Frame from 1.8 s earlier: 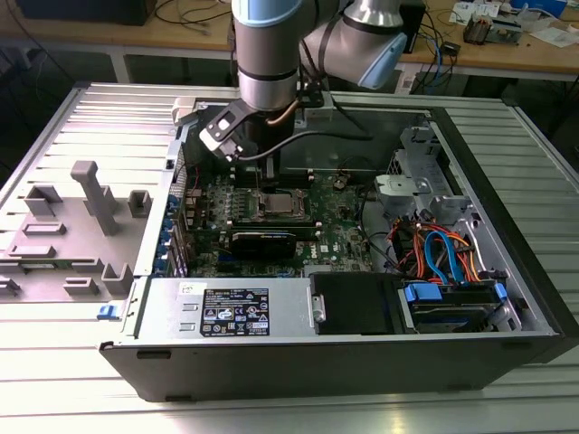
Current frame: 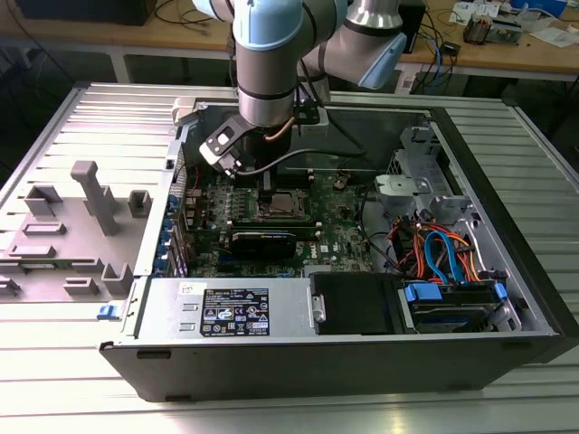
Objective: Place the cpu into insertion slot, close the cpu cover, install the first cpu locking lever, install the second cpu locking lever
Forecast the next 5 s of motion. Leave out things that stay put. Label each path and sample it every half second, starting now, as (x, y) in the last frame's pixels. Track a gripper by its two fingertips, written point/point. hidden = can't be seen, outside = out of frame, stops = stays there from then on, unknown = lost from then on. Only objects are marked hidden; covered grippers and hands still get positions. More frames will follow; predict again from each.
gripper: (265, 201)/(265, 201) (265, 200)/(265, 200) (271, 200)/(271, 199) (280, 200)/(280, 200) stops

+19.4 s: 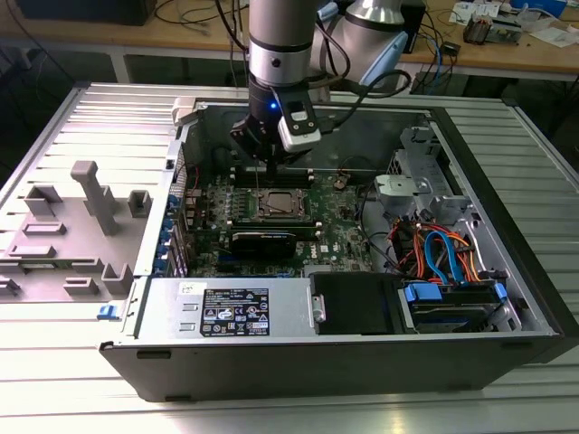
gripper: (272, 178)/(271, 178) (271, 178)/(270, 178) (266, 178)/(266, 178) (261, 178)/(261, 178) (258, 178)/(258, 178) (260, 178)/(259, 178) (259, 179)/(259, 179) (259, 179)/(259, 179) (259, 179)/(259, 179) (256, 178)/(256, 178) (253, 178)/(252, 178)

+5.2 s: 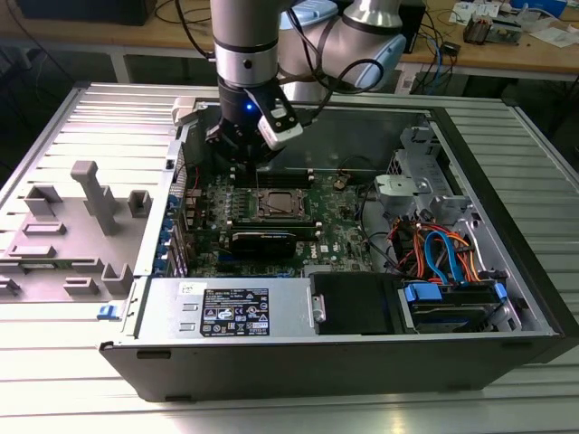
second CPU locking lever: (257, 176) (257, 176) (257, 176) (257, 176) (258, 176) (263, 178) (269, 179) (274, 181) stops
gripper: (250, 178)/(250, 178) (250, 176)/(249, 176) (249, 172)/(249, 172) (249, 168)/(249, 168) (252, 168)/(251, 168) (257, 168)/(256, 168) (259, 169)/(259, 169) (259, 170)/(259, 170) (259, 170)/(259, 170) (264, 172)/(264, 172) (267, 175)/(267, 175)

